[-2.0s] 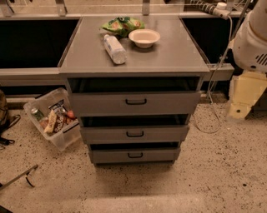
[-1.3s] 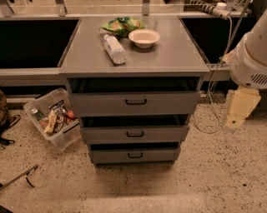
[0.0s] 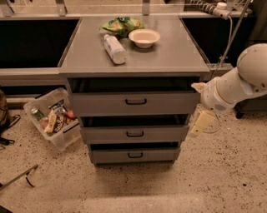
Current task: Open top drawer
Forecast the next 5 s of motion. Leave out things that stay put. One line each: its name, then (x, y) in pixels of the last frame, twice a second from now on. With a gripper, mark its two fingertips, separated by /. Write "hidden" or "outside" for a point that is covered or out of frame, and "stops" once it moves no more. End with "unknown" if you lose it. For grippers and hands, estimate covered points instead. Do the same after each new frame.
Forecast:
robot gripper: (191, 85)/(192, 135) (180, 86)/(182, 133) (168, 87)/(172, 129) (164, 87)/(167, 126) (161, 87)/(164, 126) (162, 92)/(169, 131) (162, 97)/(174, 134) (160, 97)/(172, 134) (156, 96)/(168, 131) (154, 93)/(163, 132) (154, 93)/(161, 132)

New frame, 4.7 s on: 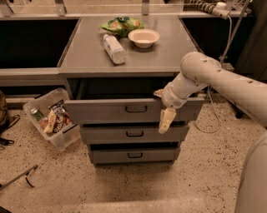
robot gripper: (154, 93)/(162, 132) (154, 94)/(160, 132) (156, 94)/(160, 131) (157, 95)/(162, 132) (159, 97)/(165, 135) (175, 105)/(178, 152) (164, 102)/(169, 147) (146, 93)/(153, 133) (142, 95)/(151, 133) (143, 99)/(154, 135) (145, 100)/(155, 136)

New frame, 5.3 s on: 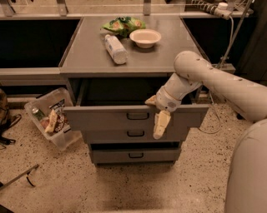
grey top drawer: (136, 103) (136, 105) (137, 109) (137, 109) (137, 109) (137, 112) (137, 115) (137, 115) (137, 116) (137, 117) (137, 119)
robot gripper: (146, 102)/(157, 137) (145, 105)/(157, 140) (147, 113)/(158, 149) (148, 112)/(159, 149) (147, 113)/(157, 151) (148, 117)/(158, 155) (149, 120)/(158, 159) (148, 122)/(157, 164) (148, 124)/(158, 166) (148, 126)/(158, 168) (147, 129)/(157, 170)

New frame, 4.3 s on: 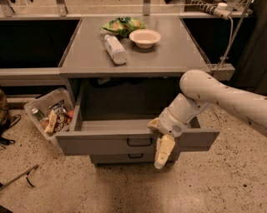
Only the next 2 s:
robot gripper: (148, 125)/(158, 167) (147, 128)/(158, 169) (147, 130)/(157, 172) stops

